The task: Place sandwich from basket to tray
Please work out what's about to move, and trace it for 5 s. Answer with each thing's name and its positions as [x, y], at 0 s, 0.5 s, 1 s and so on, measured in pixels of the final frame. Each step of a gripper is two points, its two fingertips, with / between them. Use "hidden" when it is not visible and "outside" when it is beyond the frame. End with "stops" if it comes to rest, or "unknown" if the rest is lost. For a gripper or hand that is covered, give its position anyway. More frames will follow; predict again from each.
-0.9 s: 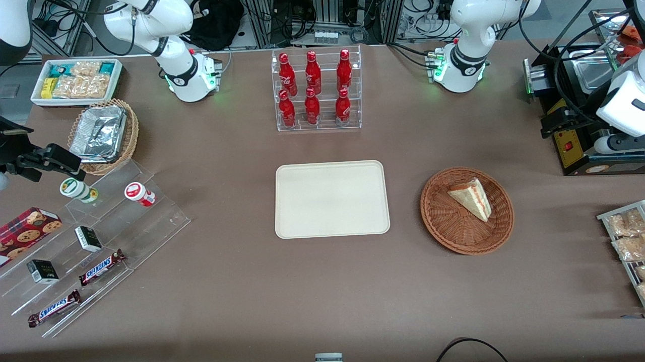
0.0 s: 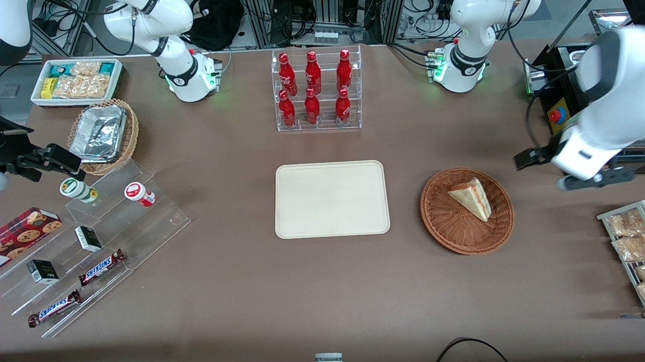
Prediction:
triangular sandwich: [472, 198] [472, 198] [472, 198] [472, 198] [472, 197] [477, 193] [481, 188] [436, 192] [379, 199] [345, 203] [337, 205]
gripper: [519, 166]/[556, 160] [490, 183]/[514, 166] [480, 188]/[498, 168] [470, 196]/[487, 176] [464, 199]/[479, 182] [469, 195]/[474, 189] [486, 179]/[490, 175] [406, 178]/[410, 175] [350, 182]/[355, 181] [341, 189]/[345, 188] [333, 193]/[337, 192]

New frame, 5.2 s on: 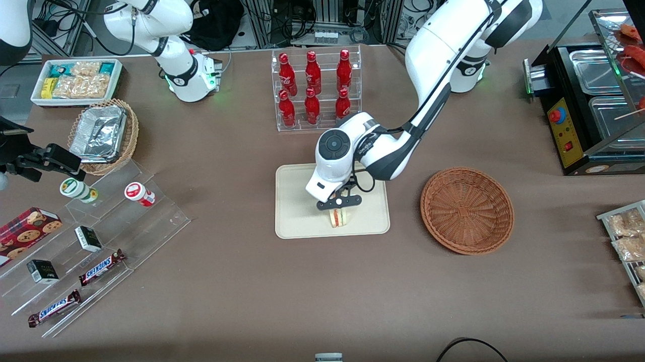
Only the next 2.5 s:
gripper: [330, 193]/[339, 192] [322, 189]/[351, 183] [388, 170]/[420, 153] [480, 149]/[516, 130] [523, 136]/[564, 123] [560, 118]/[603, 110]

